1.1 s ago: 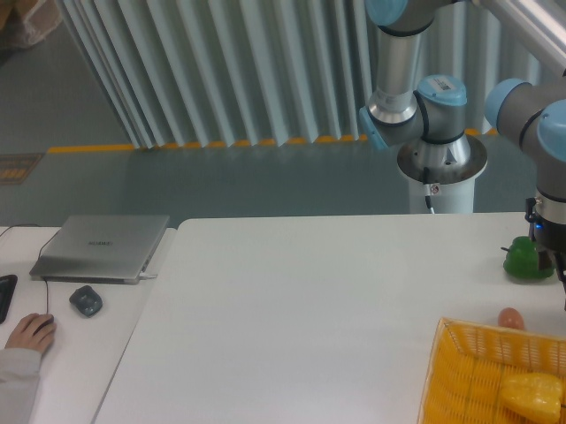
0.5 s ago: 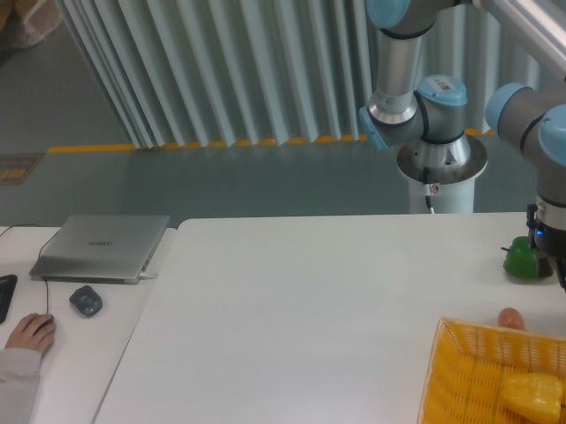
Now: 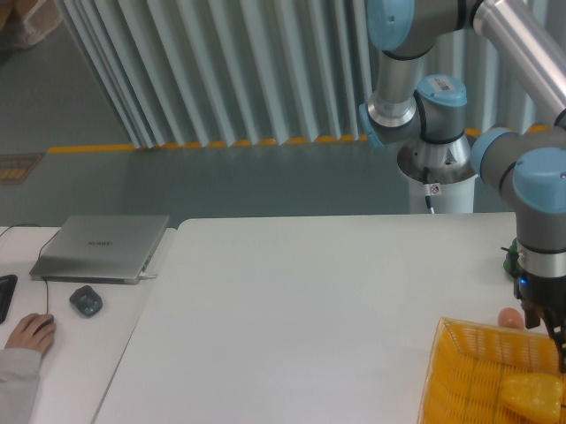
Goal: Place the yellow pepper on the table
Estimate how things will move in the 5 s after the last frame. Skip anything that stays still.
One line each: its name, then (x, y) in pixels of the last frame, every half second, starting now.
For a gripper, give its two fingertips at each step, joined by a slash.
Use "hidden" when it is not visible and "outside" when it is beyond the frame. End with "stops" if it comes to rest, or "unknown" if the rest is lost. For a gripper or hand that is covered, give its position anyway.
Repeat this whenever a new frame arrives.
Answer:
yellow bell pepper: (532, 397) (532, 397) (532, 397) (532, 397) (532, 397) (532, 397) (531, 398) (528, 392) (525, 380) (513, 331) (511, 280)
gripper: outside/(537, 337) (564, 405)/(536, 358) (562, 396)/(547, 352) outside/(561, 358) (564, 419)/(551, 371) outside/(552, 375) outside/(550, 385) outside/(551, 391) (564, 421)/(552, 390) (546, 357)/(531, 333) (533, 280)/(520, 258)

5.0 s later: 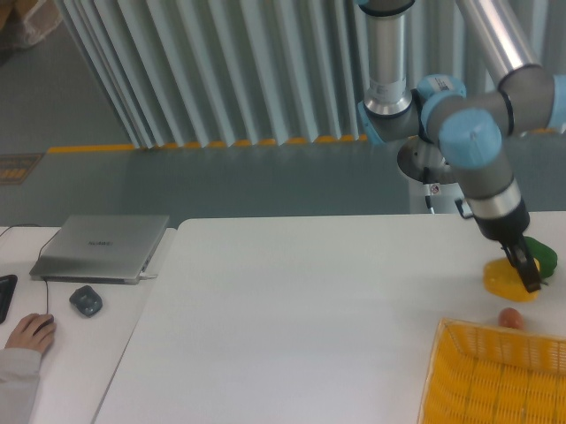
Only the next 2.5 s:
yellow bell pepper: (511, 280) (543, 314) stops
small brown egg: (510, 321) hidden (488, 331) hidden hidden hidden
gripper: (533, 280)/(520, 258) outside/(558, 302) outside/(554, 287) (562, 290)/(533, 259) outside/(530, 238) outside/(530, 247)

